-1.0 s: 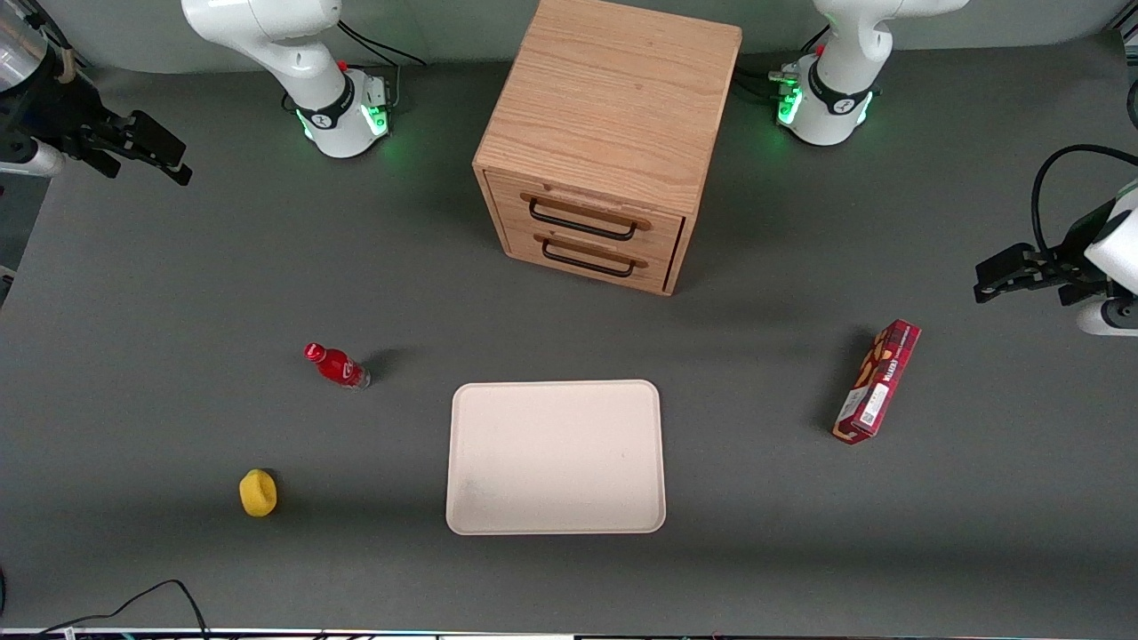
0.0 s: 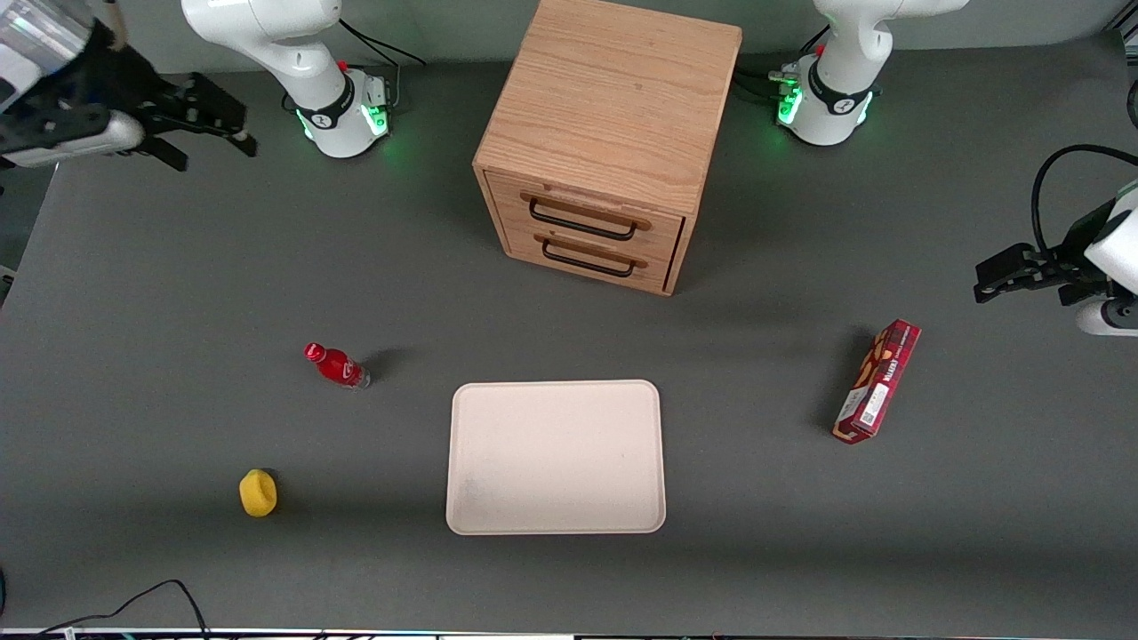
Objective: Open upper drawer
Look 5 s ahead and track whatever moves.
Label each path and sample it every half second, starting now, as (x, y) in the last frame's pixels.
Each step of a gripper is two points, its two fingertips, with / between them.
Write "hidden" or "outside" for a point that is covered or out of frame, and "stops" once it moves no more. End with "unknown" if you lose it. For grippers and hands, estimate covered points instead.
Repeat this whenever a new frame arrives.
wooden upper drawer with black handle: (603, 140) (603, 140) (603, 140) (603, 140) (603, 140) (603, 140) (603, 140) (595, 166) (587, 193) (582, 209) (576, 228)
gripper: (190, 165)/(253, 152) (354, 222)/(402, 171) (494, 270)/(525, 217) (537, 274)/(564, 224) (557, 276)/(582, 227) (568, 267)/(592, 219) (572, 273)/(596, 225) (562, 304)/(588, 257) (552, 327)/(580, 281) (548, 348)/(577, 303) (532, 371)/(564, 327)

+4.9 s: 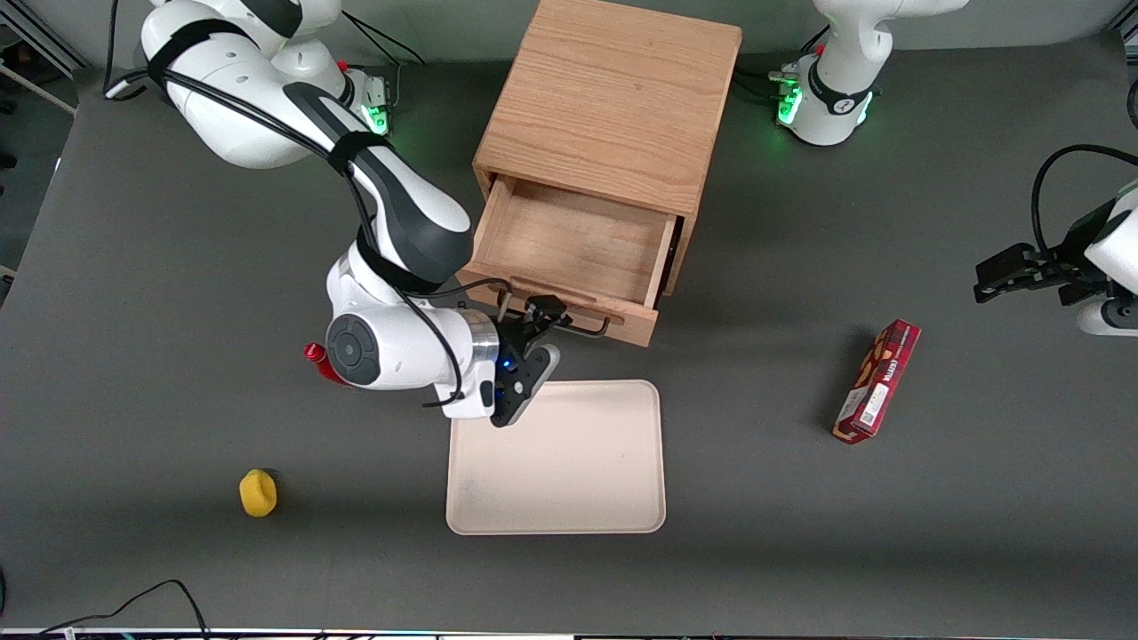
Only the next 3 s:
wooden upper drawer with black handle: (578, 224) (572, 243) (566, 262) (560, 281) stops
gripper: (537, 365)/(568, 321) (516, 395)/(547, 350) (500, 416)/(533, 372) (473, 436)/(511, 387) (308, 357)/(367, 306) (97, 184)/(176, 160) (113, 174)/(177, 171)

